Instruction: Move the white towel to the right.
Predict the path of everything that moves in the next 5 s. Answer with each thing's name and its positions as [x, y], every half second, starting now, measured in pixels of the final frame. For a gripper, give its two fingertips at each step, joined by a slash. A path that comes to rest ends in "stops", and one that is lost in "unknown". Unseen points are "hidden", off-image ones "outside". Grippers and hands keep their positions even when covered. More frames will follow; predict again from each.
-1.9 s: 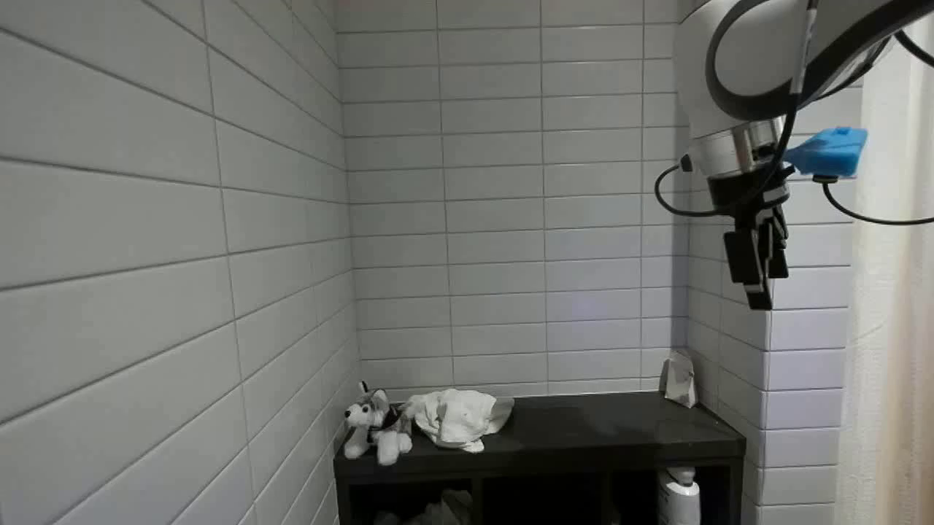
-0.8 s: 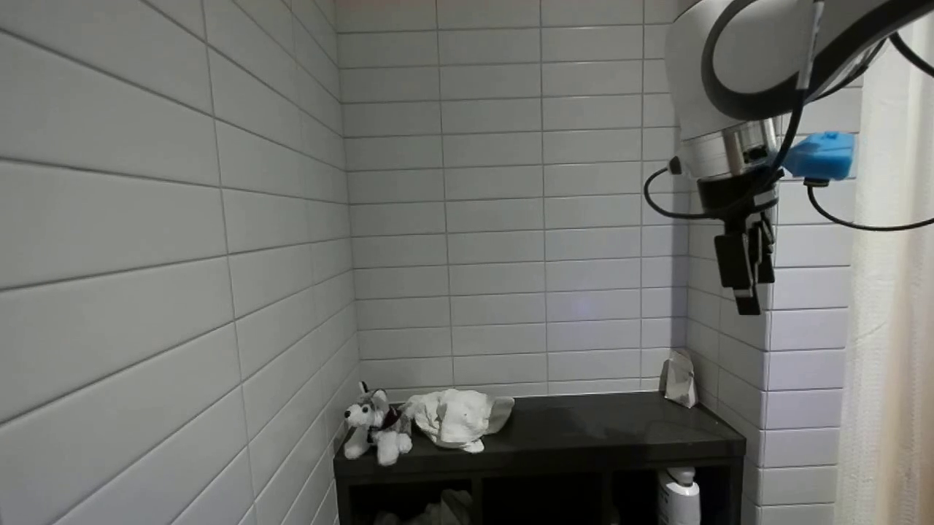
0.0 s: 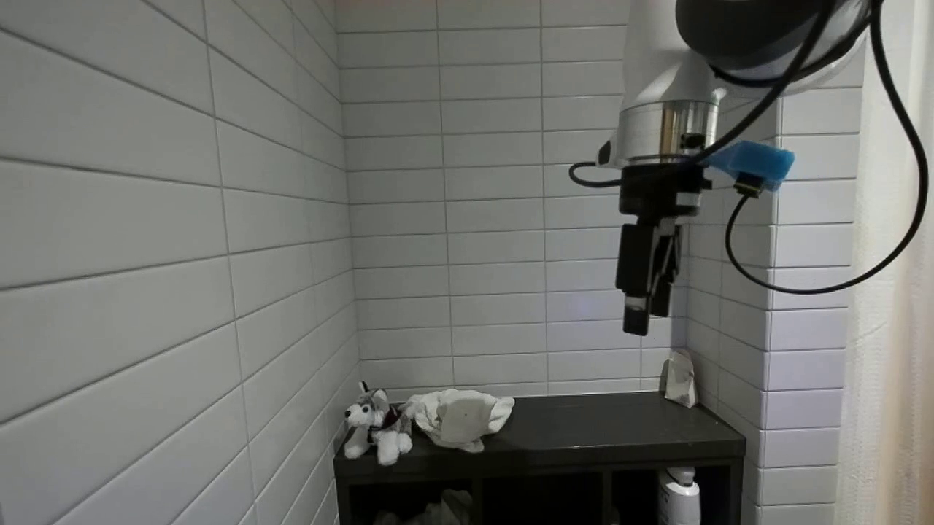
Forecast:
gripper: [654, 319]/[634, 336] [583, 282]/[542, 284] [560, 257]/[517, 255] [536, 263]/[492, 261] [529, 294]/[486, 294] [527, 323]/[483, 324] [522, 327]/[478, 328] [522, 327]/[478, 328] [522, 327]/[478, 328] [519, 325]/[475, 326] [509, 338]/[463, 338]

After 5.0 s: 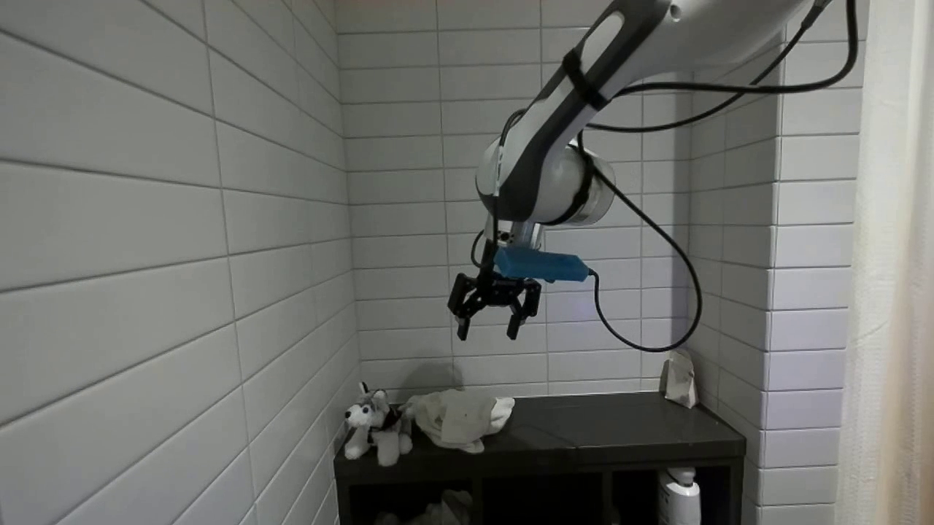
gripper: [509, 338]/[463, 338] [488, 365]/[442, 366] [468, 345]/[425, 344] [475, 354]/[434, 353] [473, 373]/[433, 373] [473, 389]/[432, 390] [472, 399]/[430, 400] [479, 396]/[437, 401] [480, 394]/[438, 401] [483, 399]/[441, 407] [483, 409]/[441, 418]

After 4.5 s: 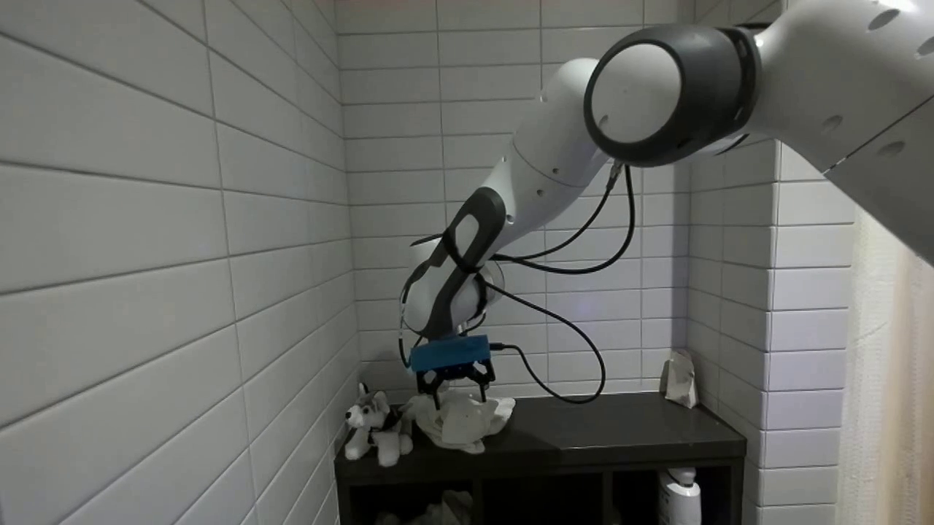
white towel: [460, 419] [460, 420] [460, 421] [458, 422] [451, 418] [441, 394] [434, 357] [426, 328] [431, 311] [455, 312] [478, 313]
gripper: [482, 399]/[441, 406] [483, 409]/[441, 417] [476, 412]/[445, 418] [463, 416]/[457, 417] [444, 405]/[441, 406] [423, 344]/[419, 345] [428, 292]/[424, 293] [414, 253]/[410, 253] [435, 242]/[432, 241] [464, 246]/[461, 245] [483, 244]/[480, 243]

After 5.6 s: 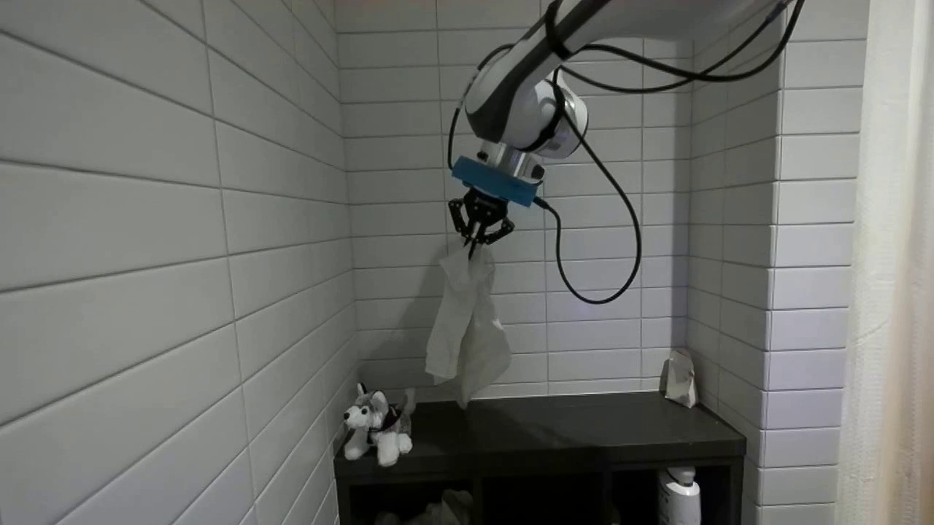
white towel: [467, 325] [451, 356] [428, 355] [412, 336] [407, 330] [407, 330] [413, 328] [423, 324] [467, 307] [496, 297] [524, 302]
gripper: [468, 258]/[465, 257] [454, 284]/[450, 282] [428, 279]/[424, 276] [406, 245]/[402, 243] [406, 245]/[402, 243] [406, 245]/[402, 243] [406, 246]/[402, 244] [428, 241]/[424, 238] [469, 233]/[465, 230] [497, 230]/[494, 228] [524, 237]/[522, 234]

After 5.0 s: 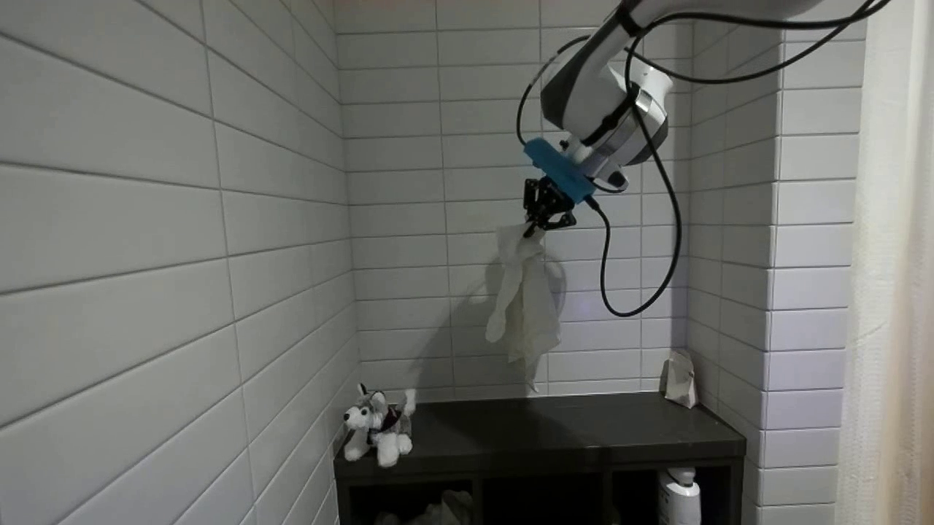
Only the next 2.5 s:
white towel: [524, 302] [538, 305] [539, 305] [539, 377] [539, 416] [539, 417]
gripper: [524, 237]/[522, 234] [540, 241]/[537, 238] stops

